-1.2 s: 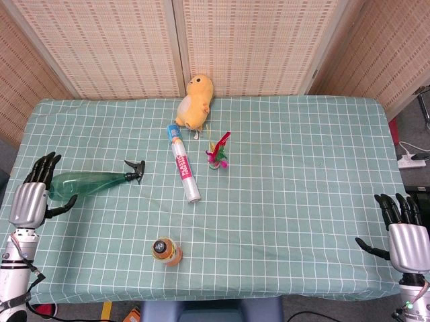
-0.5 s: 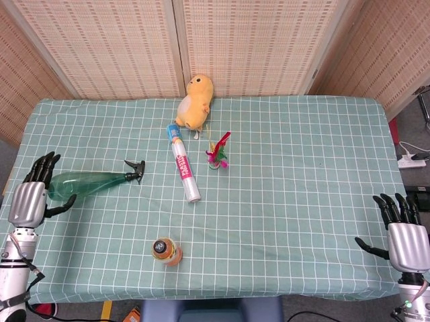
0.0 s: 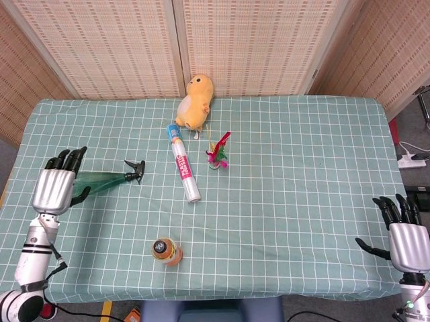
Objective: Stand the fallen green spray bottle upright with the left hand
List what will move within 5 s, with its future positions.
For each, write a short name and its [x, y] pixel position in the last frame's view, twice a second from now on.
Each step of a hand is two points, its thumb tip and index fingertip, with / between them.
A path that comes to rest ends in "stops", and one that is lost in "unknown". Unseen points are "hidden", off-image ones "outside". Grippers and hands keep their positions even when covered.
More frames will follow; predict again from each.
green spray bottle: [90, 183] [90, 183] [90, 183] [90, 183] [90, 183] [89, 186] [87, 190] [92, 179] [93, 163] [93, 150] [105, 143]
left robot hand: [89, 187]/[85, 147] [117, 185]/[120, 148] [124, 186]/[126, 152] [125, 186]/[124, 155] [124, 185]/[122, 157] [123, 184]/[122, 160] [123, 182]/[120, 161] [124, 171]/[120, 150] [111, 153]/[105, 137] [93, 138]/[85, 127] [97, 135]/[85, 122]

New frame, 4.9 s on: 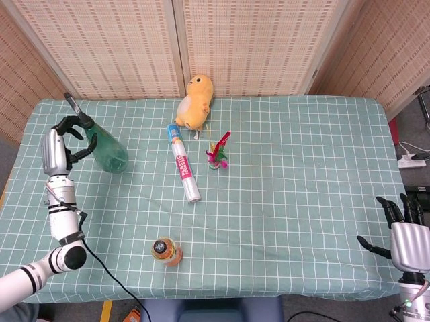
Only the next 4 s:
green spray bottle: [103, 143] [113, 142] [123, 140] [127, 144] [127, 147] [124, 147] stops
left robot hand: [95, 134]/[83, 121] [106, 134]/[97, 121] [117, 132]/[108, 119] [121, 135]/[112, 120] [121, 137]/[107, 114] [116, 140]/[95, 106] [102, 144]/[78, 108] [71, 158]/[50, 126] [50, 205]/[46, 184]
right robot hand: [357, 236]/[376, 197] [357, 236]/[376, 198] [357, 236]/[376, 199] [356, 236]/[376, 197] [356, 235]/[376, 195] [355, 235]/[374, 195] [353, 236]/[373, 195] [350, 236]/[367, 199] [349, 236]/[362, 209]

